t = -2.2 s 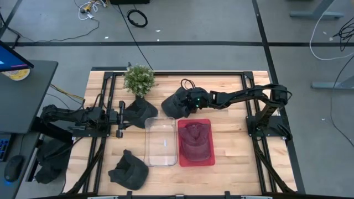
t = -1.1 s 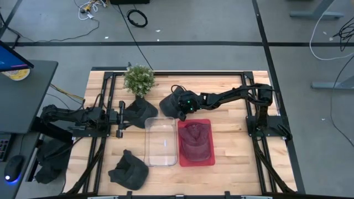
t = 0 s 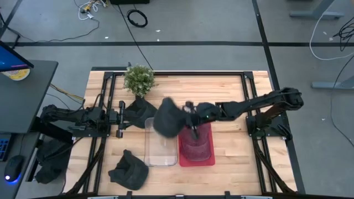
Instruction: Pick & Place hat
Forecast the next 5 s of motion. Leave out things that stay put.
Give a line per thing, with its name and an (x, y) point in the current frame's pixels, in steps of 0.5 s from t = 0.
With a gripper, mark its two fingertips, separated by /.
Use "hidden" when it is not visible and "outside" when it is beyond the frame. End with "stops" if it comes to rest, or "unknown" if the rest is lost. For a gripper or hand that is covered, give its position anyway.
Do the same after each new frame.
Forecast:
black baseball cap: (169, 118) (165, 131) (160, 143) (160, 139) (161, 142) stops
robot's right gripper: (177, 124)/(177, 124) (173, 144)/(173, 144) (169, 146)/(169, 146) (169, 143)/(169, 142) (171, 145)/(169, 141) (166, 146)/(163, 140) (166, 140)/(164, 133) (180, 125)/(180, 118) (191, 124)/(191, 118) (211, 124)/(209, 118) (219, 122)/(217, 116)

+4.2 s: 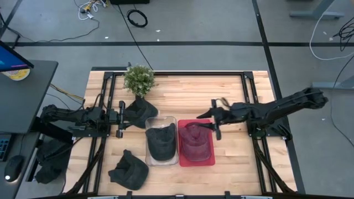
robot's left gripper: (138, 117)/(138, 123) (138, 117)/(138, 123) (138, 117)/(138, 123) (138, 117)/(138, 123) (138, 117)/(138, 123) (138, 117)/(138, 123) (138, 117)/(138, 123) (138, 117)/(138, 123) (133, 121)/(129, 125) (120, 128)/(113, 133) (131, 152)/(124, 159)
robot's right gripper: (197, 124)/(197, 118) (216, 124)/(214, 118) (221, 120)/(219, 114) (228, 116)/(226, 110) (223, 120)/(221, 115) (219, 125)/(218, 119) stops

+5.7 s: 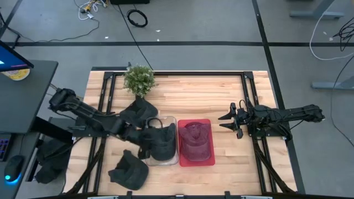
robot's left gripper: (156, 139)/(156, 146) (155, 140)/(156, 145) (156, 140)/(157, 146) (153, 144)/(154, 149) (149, 164)/(148, 170) (154, 175)/(151, 182) (154, 174)/(152, 181) (152, 180)/(150, 187) (147, 183)/(147, 190) (130, 169)/(134, 174) (131, 169)/(135, 174)

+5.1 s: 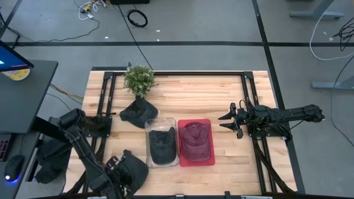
black baseball cap: (129, 171) (129, 171) (129, 171) (129, 171) (129, 171) (129, 171) (131, 170) (133, 172) (137, 181) (151, 175) (163, 159)
robot's left gripper: (129, 171)/(133, 176) (127, 178)/(131, 184) (130, 177)/(134, 182) (126, 172)/(130, 178) (126, 171)/(130, 176) (128, 171)/(132, 176) (130, 173)/(133, 177) (130, 177)/(130, 177) (131, 187)/(131, 187) (146, 181)/(146, 181) (157, 165)/(157, 165)

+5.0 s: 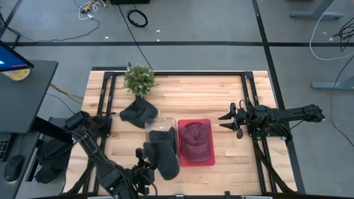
black baseball cap: (163, 159) (162, 150) stops
robot's left gripper: (157, 165)/(157, 165) (158, 153)/(158, 153) (157, 153)/(157, 154) (158, 154)/(158, 154) (158, 152)/(158, 157) (155, 147)/(155, 152) (152, 134)/(152, 138) (153, 131)/(154, 134) (148, 125)/(149, 128) (132, 117)/(134, 119) (136, 117)/(138, 119)

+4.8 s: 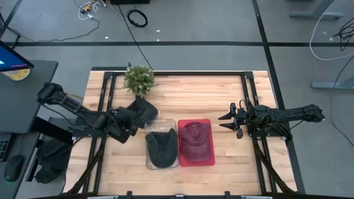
black baseball cap: (139, 113) (139, 113) (139, 113) (139, 113) (140, 112) (142, 112) (150, 120) (158, 127) (165, 137) (166, 149) (165, 149)
robot's left gripper: (133, 118)/(135, 119) (138, 113)/(140, 115) (137, 110)/(139, 112) (136, 111)/(140, 114) (136, 112)/(141, 116) (141, 116)/(142, 117) (141, 115)/(141, 115) (147, 121)/(147, 121) (157, 142)/(157, 142) (158, 154)/(158, 154) (161, 154)/(161, 154)

